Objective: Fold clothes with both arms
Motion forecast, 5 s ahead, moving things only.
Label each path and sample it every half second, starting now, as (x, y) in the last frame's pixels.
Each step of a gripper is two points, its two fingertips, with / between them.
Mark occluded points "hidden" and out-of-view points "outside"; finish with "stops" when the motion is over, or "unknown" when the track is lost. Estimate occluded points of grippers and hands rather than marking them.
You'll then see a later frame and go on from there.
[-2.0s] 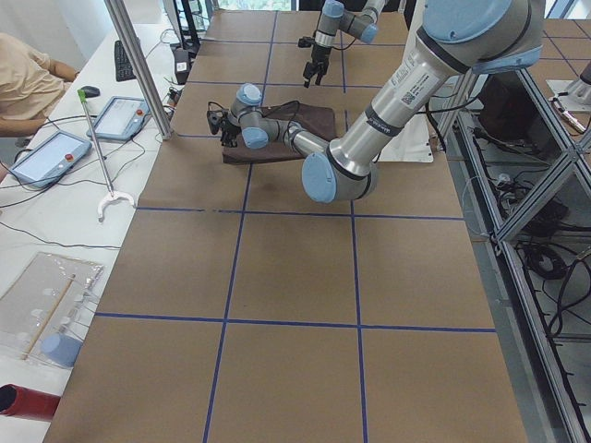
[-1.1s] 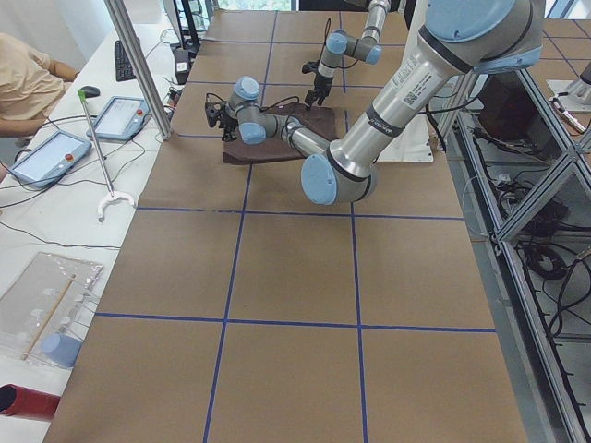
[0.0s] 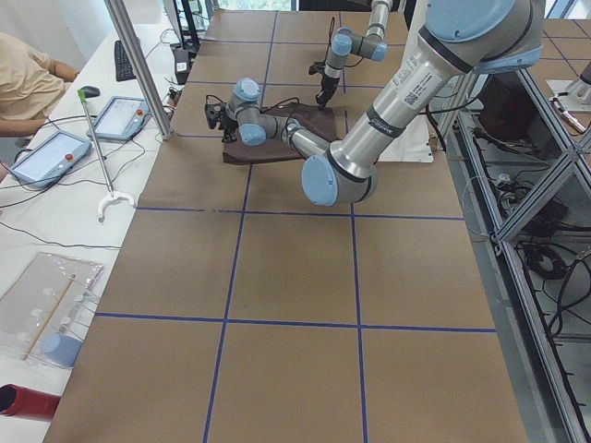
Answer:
dark brown shirt: (280, 134) (282, 133) (285, 132) (286, 132) (287, 131) stops
robot's left gripper: (224, 141)/(221, 130) (228, 142)/(225, 130) (265, 141)/(261, 129) (311, 148)/(306, 136) (339, 152)/(334, 141) (351, 155)/(346, 146) (347, 152)/(343, 144) (346, 154)/(342, 145) (346, 155)/(345, 152) (347, 150)/(346, 150) (348, 136)/(348, 135)
robot's right gripper: (319, 111)/(323, 109) (321, 108)/(322, 108) (326, 105)/(327, 105) (331, 104)/(331, 103) stops

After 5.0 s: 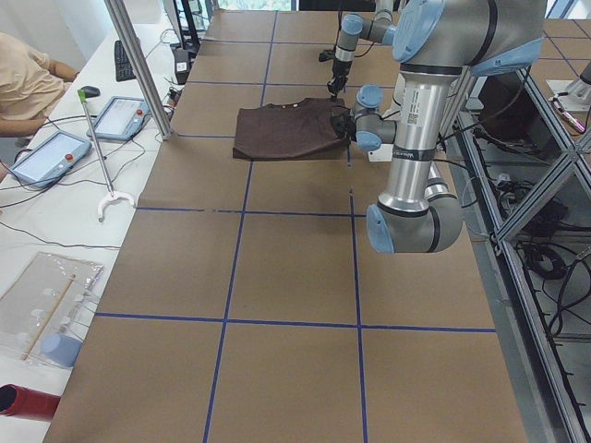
dark brown shirt: (291, 130) (301, 126) (291, 125) (279, 125) (275, 126) stops
robot's left gripper: (348, 136)/(348, 136) (351, 129)/(351, 129) (322, 117)/(322, 117) (280, 128)/(280, 128) (263, 137)/(263, 137) (253, 129)/(253, 129) (250, 131)/(250, 130) (237, 133)/(234, 123) (242, 136)/(239, 124) (263, 139)/(263, 139) (260, 140)/(260, 140)
robot's right gripper: (333, 101)/(333, 101) (340, 90)/(341, 90) (311, 82)/(312, 82) (270, 86)/(270, 86) (254, 93)/(255, 93) (251, 91)/(251, 91) (254, 92)/(255, 91) (237, 91)/(247, 89) (235, 84)/(249, 82) stops

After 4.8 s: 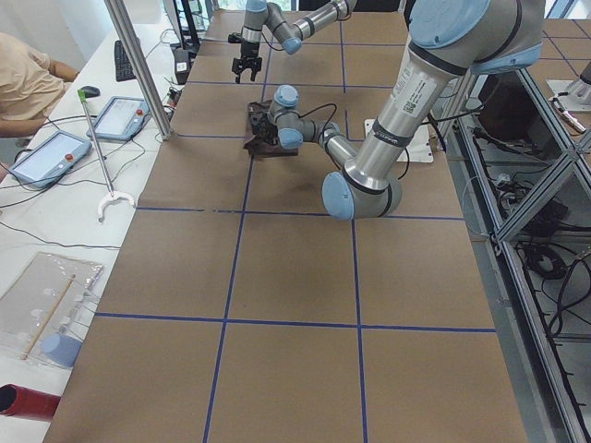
dark brown shirt: (272, 127) (270, 127) (269, 127) (268, 127) (265, 126) (263, 125) (260, 125) (255, 122) (251, 120) stops
robot's left gripper: (265, 141)/(265, 141) (236, 136)/(236, 136) (207, 134)/(207, 133) (206, 116)/(206, 116) (213, 112)/(213, 111) (215, 112)/(215, 112) (214, 111)/(214, 111) (216, 112)/(216, 111) (217, 117)/(217, 117) (222, 113)/(222, 113) (224, 116)/(224, 116)
robot's right gripper: (238, 84)/(252, 82) (241, 85)/(255, 83) (246, 87)/(259, 85) (267, 103)/(280, 102) (267, 120)/(279, 117) (263, 124)/(270, 122) (244, 116)/(244, 116) (228, 103)/(228, 103) (224, 90)/(224, 90) (224, 91)/(227, 89) (219, 87)/(231, 82)

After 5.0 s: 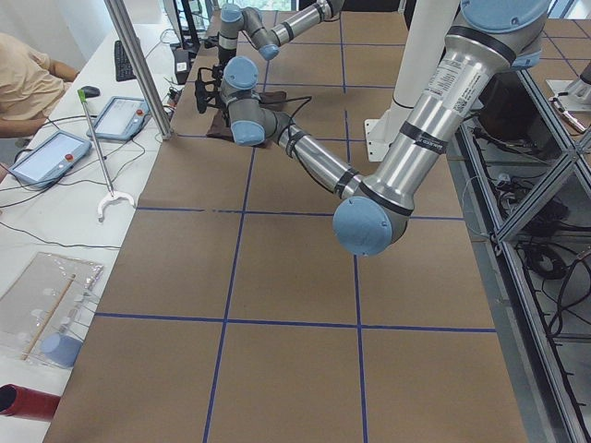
robot's left gripper: (224, 116)/(224, 116) (225, 121)/(225, 121) (227, 119)/(227, 119) (229, 117)/(229, 116) (231, 113)/(231, 113) (233, 111)/(233, 111) (233, 115)/(233, 115) (233, 137)/(233, 129) (222, 190)/(225, 179) (205, 243)/(213, 230) (211, 279)/(225, 253)
robot's right gripper: (219, 87)/(230, 82) (235, 86)/(247, 82) (236, 101)/(243, 97) (240, 108)/(240, 108) (228, 100)/(228, 100) (210, 87)/(210, 87) (214, 77)/(214, 77) (237, 56)/(238, 56) (258, 31)/(261, 31) (273, 28)/(274, 26) (277, 22)/(277, 17)

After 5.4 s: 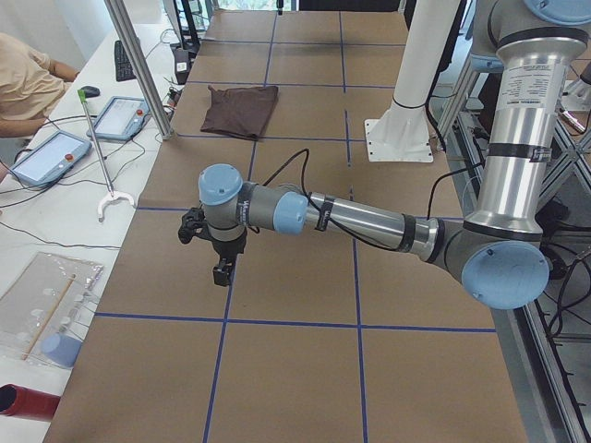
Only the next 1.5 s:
robot's left gripper: (228, 283)/(240, 254) (237, 281)/(248, 252) (238, 278)/(249, 250) (244, 295)/(254, 265)

